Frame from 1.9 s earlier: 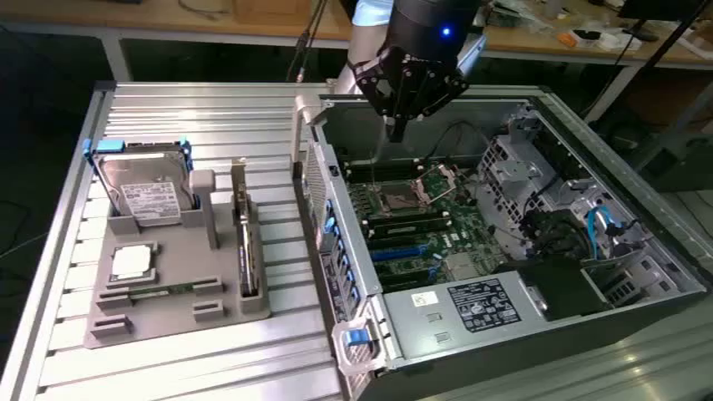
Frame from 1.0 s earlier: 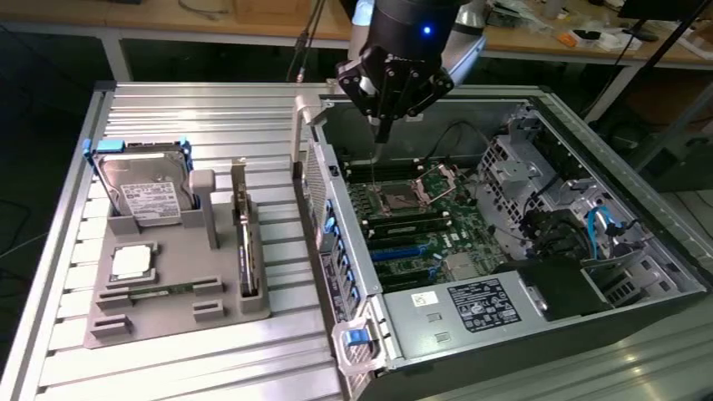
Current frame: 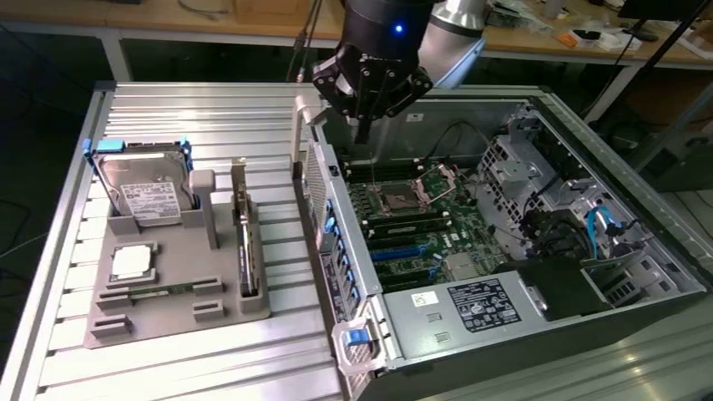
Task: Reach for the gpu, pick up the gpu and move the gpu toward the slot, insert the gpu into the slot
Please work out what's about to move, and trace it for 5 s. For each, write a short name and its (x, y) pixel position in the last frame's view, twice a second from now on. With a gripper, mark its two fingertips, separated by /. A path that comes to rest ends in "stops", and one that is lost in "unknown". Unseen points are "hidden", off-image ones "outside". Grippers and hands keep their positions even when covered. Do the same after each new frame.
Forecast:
gripper: (360, 138)/(360, 138) (352, 138)/(352, 138) (343, 138)/(343, 138) (334, 139)/(333, 139) (324, 139)/(324, 139) (314, 140)/(313, 140) (303, 140)/(302, 140) (292, 141)/(292, 141) (282, 141)/(282, 141) (271, 142)/(271, 142) (259, 142)/(258, 142)

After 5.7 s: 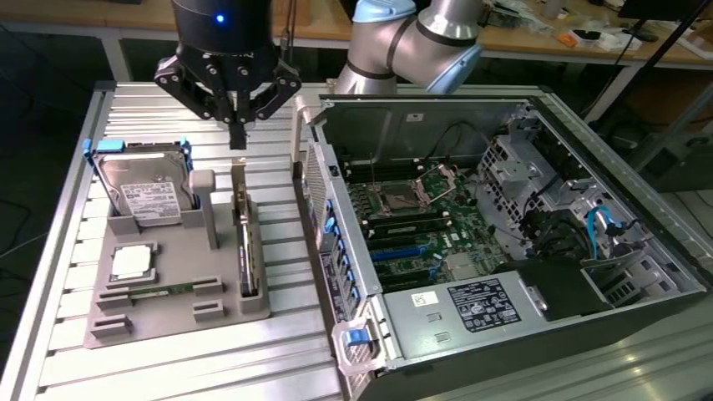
gripper: (241, 143)/(241, 143) (232, 144)/(232, 144) (232, 144)/(232, 144) (232, 144)/(232, 144) (234, 144)/(230, 144) (246, 143)/(218, 144) (249, 145)/(212, 145) (247, 147)/(210, 149) (247, 153)/(210, 156) (246, 162)/(210, 165) (246, 168)/(210, 172)

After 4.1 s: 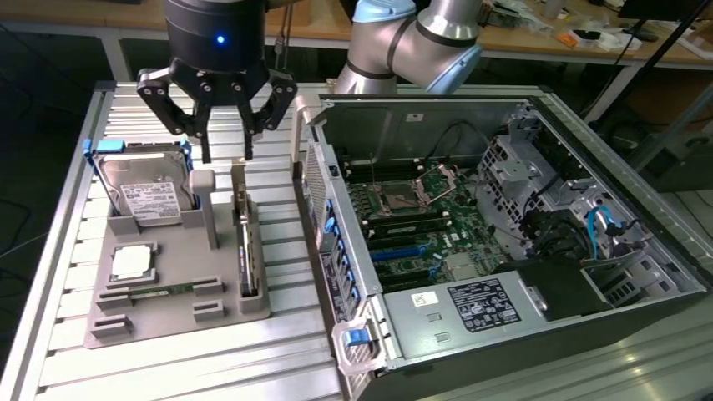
gripper: (247, 155)/(210, 158) (246, 163)/(210, 167) (247, 170)/(210, 173) (247, 179)/(211, 184) (248, 192)/(213, 197) (249, 198)/(214, 203) (251, 203)/(217, 208) (254, 208)/(220, 214) (254, 213)/(221, 219) (255, 219)/(222, 223) (256, 223)/(224, 228)

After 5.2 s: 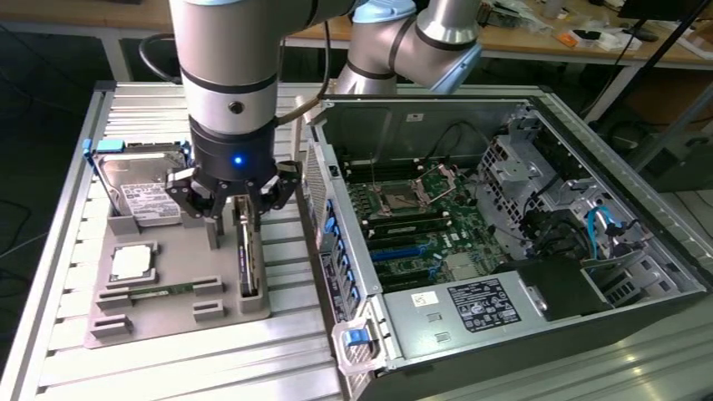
gripper: (256, 225)/(224, 229) (257, 230)/(225, 233) (257, 234)/(226, 238) (258, 238)/(227, 241) (258, 242)/(228, 245) stops

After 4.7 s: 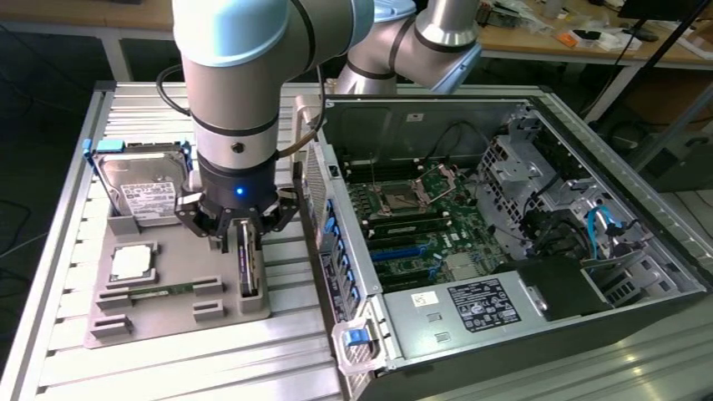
graphics card: (245, 241) (245, 241) (245, 241) (245, 241) (245, 239) (244, 236) (243, 233) (243, 231) (242, 228) (241, 225) (240, 221)
gripper: (258, 244)/(229, 246) (251, 245)/(237, 246) (250, 245)/(237, 246) (250, 245)/(237, 246) (250, 243)/(237, 244) (250, 239)/(236, 240) (249, 235)/(236, 237) (249, 233)/(235, 234) (249, 230)/(235, 231) (249, 228)/(235, 229) (248, 224)/(234, 225)

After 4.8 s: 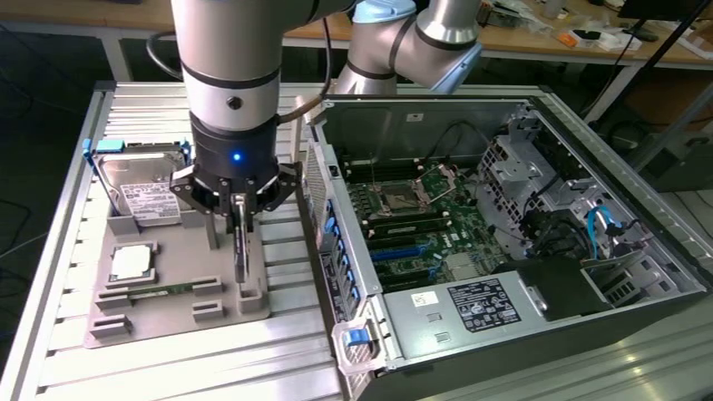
graphics card: (241, 224) (240, 217) (239, 210) (238, 203) (237, 196) (236, 189) (235, 182) (235, 175) (234, 168) (233, 161) (232, 154)
gripper: (248, 226)/(234, 227) (248, 220)/(234, 221) (248, 213)/(233, 214) (247, 204)/(231, 204) (246, 195)/(230, 195) (245, 186)/(229, 187) (245, 179)/(228, 179) (244, 171)/(227, 172) (243, 163)/(226, 164) (243, 155)/(225, 156) (242, 148)/(224, 148)

